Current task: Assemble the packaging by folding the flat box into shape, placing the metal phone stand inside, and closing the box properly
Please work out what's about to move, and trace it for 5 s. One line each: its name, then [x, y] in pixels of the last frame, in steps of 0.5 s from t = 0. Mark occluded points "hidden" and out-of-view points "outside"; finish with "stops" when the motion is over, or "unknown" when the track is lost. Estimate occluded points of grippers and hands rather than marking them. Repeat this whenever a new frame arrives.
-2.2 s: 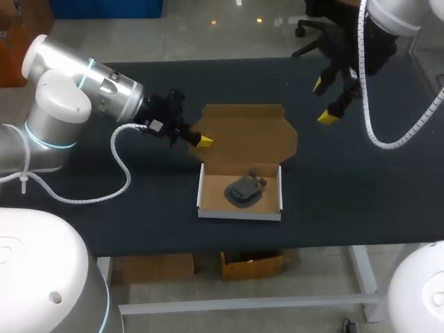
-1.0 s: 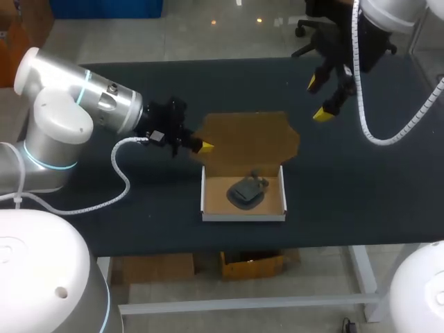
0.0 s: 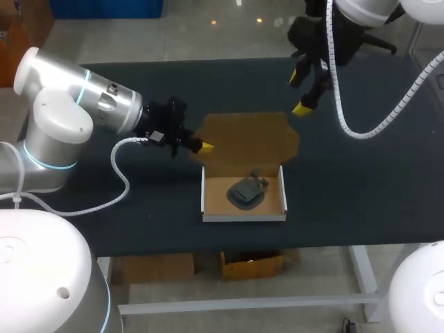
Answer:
robot's right gripper: [298, 94] [282, 92] [269, 91] [257, 81] [251, 87] [250, 95] [250, 102] [250, 108] [250, 113] [250, 117] [248, 119]

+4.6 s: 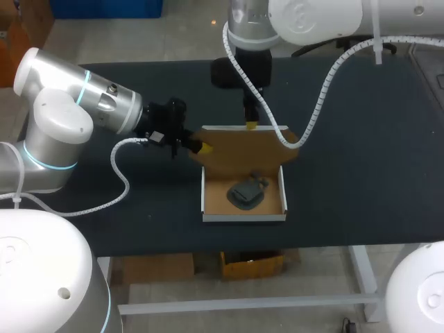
robot's right gripper: [250, 118] [248, 120] [246, 121] [246, 123] [245, 126] [244, 127] [244, 129] [245, 132] [245, 133] [244, 131] [246, 134]

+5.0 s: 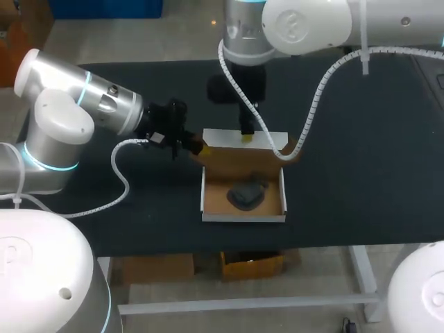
white cardboard box: [244, 176] [244, 176] [243, 176] [243, 174] [243, 173] [243, 173] [244, 175] [246, 180] [247, 183] [247, 186] [247, 187]
robot's left gripper: [208, 146] [208, 146] [207, 146] [207, 145] [207, 145] [207, 145] [207, 145] [209, 155] [207, 159] stops
robot's right gripper: [246, 134] [247, 137] [245, 136] [249, 123] [267, 97] [273, 95] [281, 93] [288, 98] [295, 107] [295, 109] [298, 119]

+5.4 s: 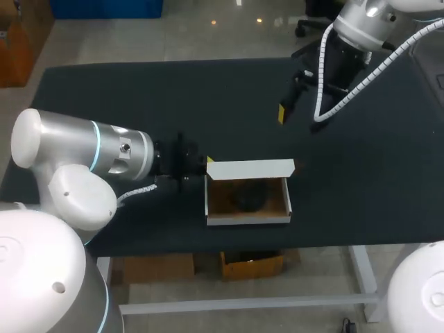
robot's left gripper: [211, 166] [211, 170] [209, 170] [210, 174] [211, 178] [212, 179] [213, 181] [214, 183] [214, 184] stops
robot's right gripper: [302, 123] [301, 128] [298, 140] [302, 150] [301, 157] [300, 162] [299, 169] [296, 173] [300, 178] [298, 180] [299, 183]

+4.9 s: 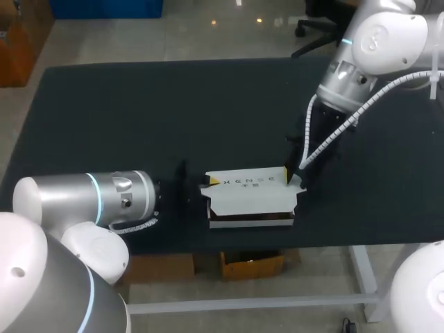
robot's left gripper: [213, 186] [209, 188] [194, 192] [170, 185] [165, 173] [177, 167] [178, 160] [178, 160] [185, 168] stops

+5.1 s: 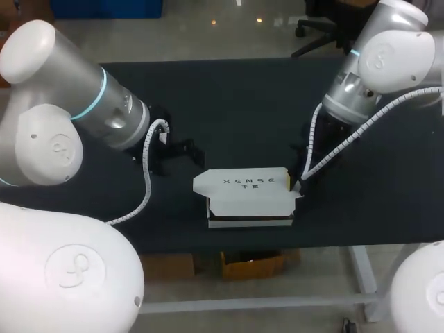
robot's left gripper: [183, 166] [183, 166] [187, 161] [199, 161] [206, 175] [205, 182] stops

